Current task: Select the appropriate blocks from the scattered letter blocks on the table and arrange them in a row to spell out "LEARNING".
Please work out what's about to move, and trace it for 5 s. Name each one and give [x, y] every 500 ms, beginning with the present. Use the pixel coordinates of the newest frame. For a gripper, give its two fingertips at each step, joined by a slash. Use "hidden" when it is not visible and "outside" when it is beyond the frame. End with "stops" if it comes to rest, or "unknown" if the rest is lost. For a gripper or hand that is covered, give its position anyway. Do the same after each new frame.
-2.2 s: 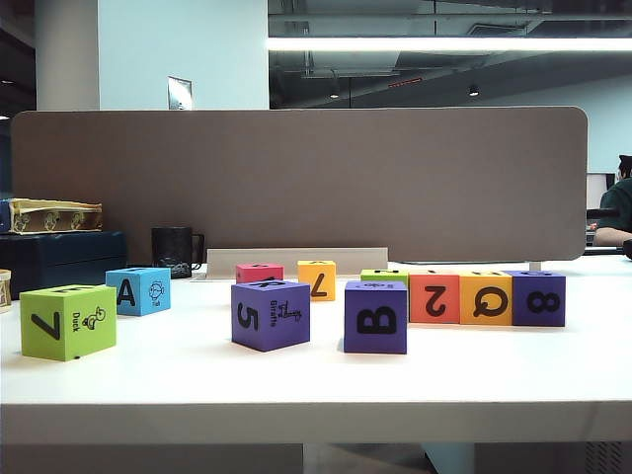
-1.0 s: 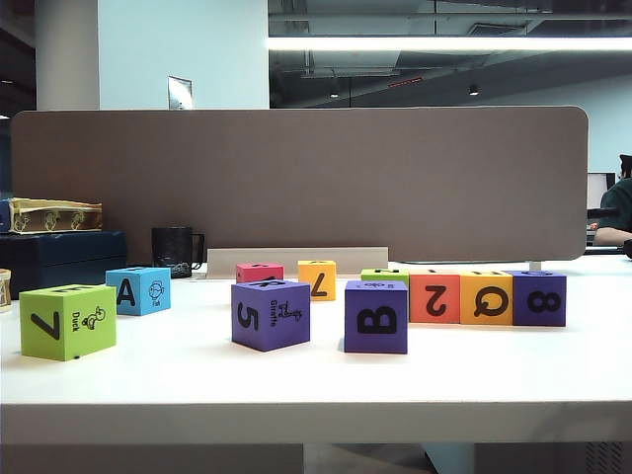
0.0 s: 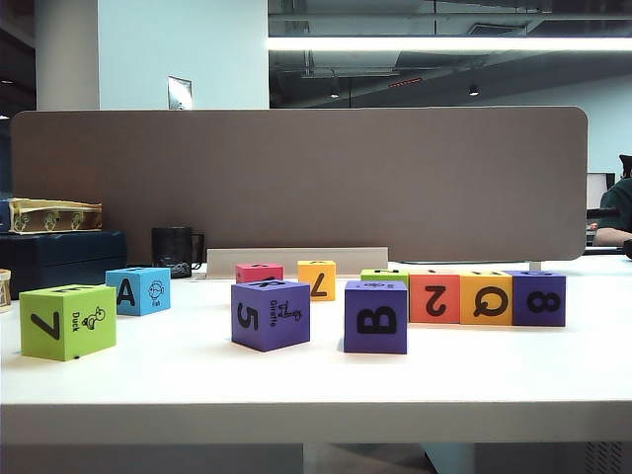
robot's left gripper: outside outside outside outside [31, 117]/[31, 117] [131, 138]/[131, 138] [198, 168]/[198, 168] [255, 177]/[255, 177] [234, 228]/[277, 218] [247, 272]/[300, 272] [238, 315]/[288, 326]
robot's right gripper: outside outside outside [516, 14]/[516, 14] [501, 24]/[501, 24] [498, 33]/[498, 33] [505, 38]/[505, 38] stops

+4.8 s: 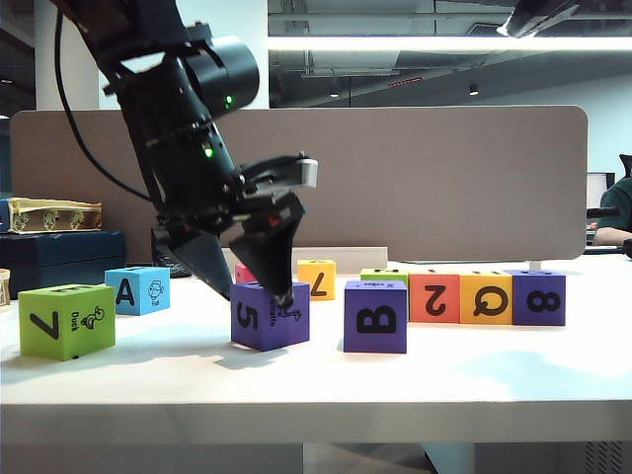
purple block with 5 and giraffe: [271, 315] [266, 312] [286, 273] [311, 260] [310, 279] [319, 295] stops
robot's left gripper: [237, 300]/[289, 309] [249, 315]/[281, 322] [275, 272]/[309, 274] [297, 267]/[334, 262] [296, 286]/[335, 279] [301, 295]/[345, 287] [296, 275]/[356, 263] [285, 218]/[337, 220] [232, 228]/[279, 229] [151, 193]/[202, 182] [203, 179]/[251, 166]

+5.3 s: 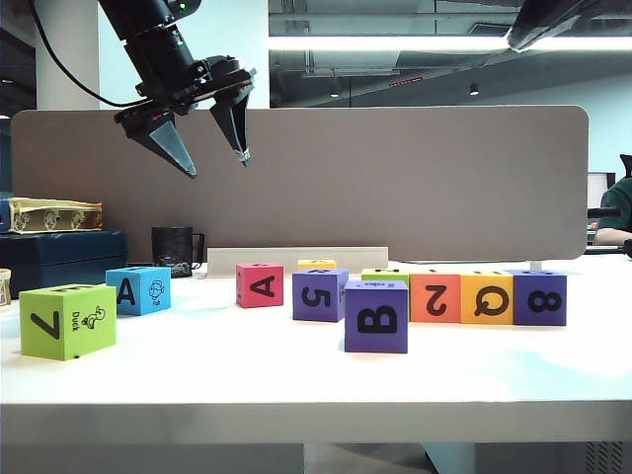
robot's left gripper: [195, 177]/[245, 167] [182, 177]/[233, 172] [188, 172]/[237, 167] [172, 182]/[221, 181] [121, 207]/[176, 205] [187, 200]/[238, 193] [284, 220]/[322, 214] [290, 244]/[339, 234] [300, 264]/[349, 253] [307, 270]/[335, 265] [310, 246]/[338, 240]
robot's right gripper: [508, 53]/[508, 53] [508, 53]/[508, 53] [508, 53]/[508, 53] [508, 53]/[508, 53] [505, 50]/[505, 50] [504, 49]/[504, 49] [499, 47]/[499, 47] [486, 68]/[486, 68] [484, 60]/[484, 60] stops

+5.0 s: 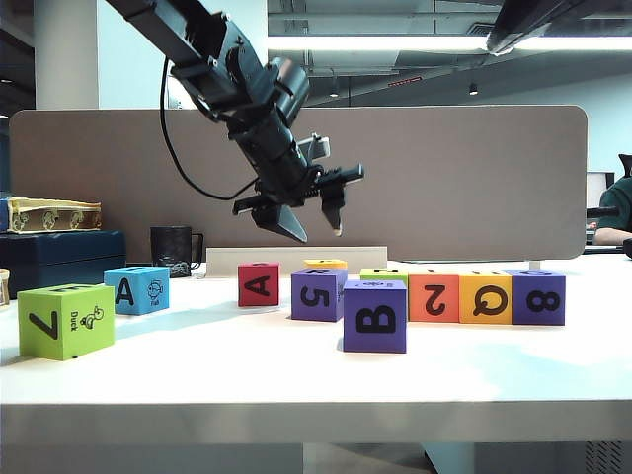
yellow block with 7 and E: [325, 279] [325, 279] [325, 279] [326, 280] [327, 280] [328, 276] [336, 274] [348, 279] [348, 279] [344, 278] [329, 274]
robot's left gripper: [310, 243]/[339, 237] [298, 250]/[349, 235] [301, 274]/[354, 262] [305, 276]/[346, 267] [311, 277]/[340, 272] [320, 258]/[334, 256] [318, 245]/[335, 243] [318, 233]/[336, 231] [341, 242]/[359, 238] [339, 260]/[357, 256] [310, 260]/[328, 257]

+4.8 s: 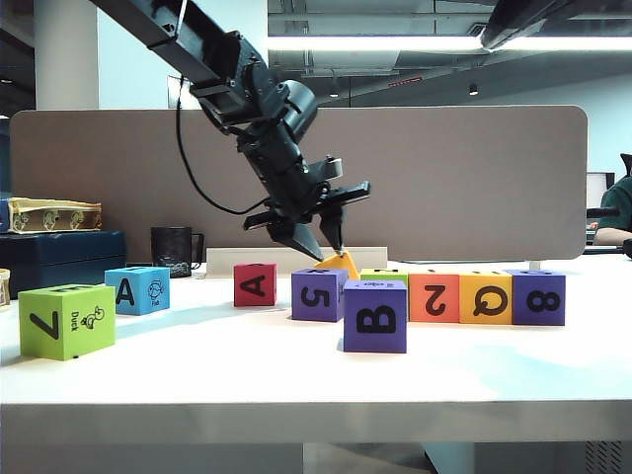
yellow block with 7 and E: [338, 275] [317, 273] [308, 277] [306, 277] [306, 277] [311, 277] [316, 252] [294, 178] [272, 220] [260, 255] [268, 282]
robot's left gripper: [323, 260]/[340, 257] [285, 258]/[302, 256] [264, 241]/[312, 234] [283, 228]/[326, 228] [284, 262]/[325, 266] [294, 273]/[317, 276] [300, 255]/[322, 255] [278, 173]/[300, 168] [250, 213]/[270, 208] [247, 252]/[269, 250] [253, 275]/[276, 276]
robot's right gripper: [480, 53]/[480, 53] [480, 53]/[480, 53] [480, 53]/[480, 53] [480, 54]/[480, 54] [494, 69]/[494, 69] stops

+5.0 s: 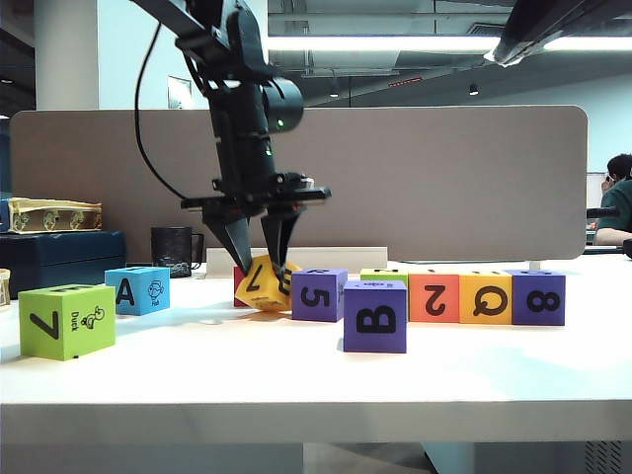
green block with V and duck: [68, 322] [68, 322] [68, 322] [68, 322] [68, 322] [68, 322] [68, 322] [68, 322] [68, 322] [72, 321] [99, 317]
robot's left gripper: [255, 278]/[277, 278] [249, 285]/[286, 286] [232, 273]/[277, 274] [207, 175]/[251, 177] [155, 167]/[195, 168] [121, 179]/[163, 175] [70, 230]/[114, 226] [33, 272]/[81, 269] [28, 300]/[94, 298] [49, 315]/[96, 314] [58, 318]/[99, 318]

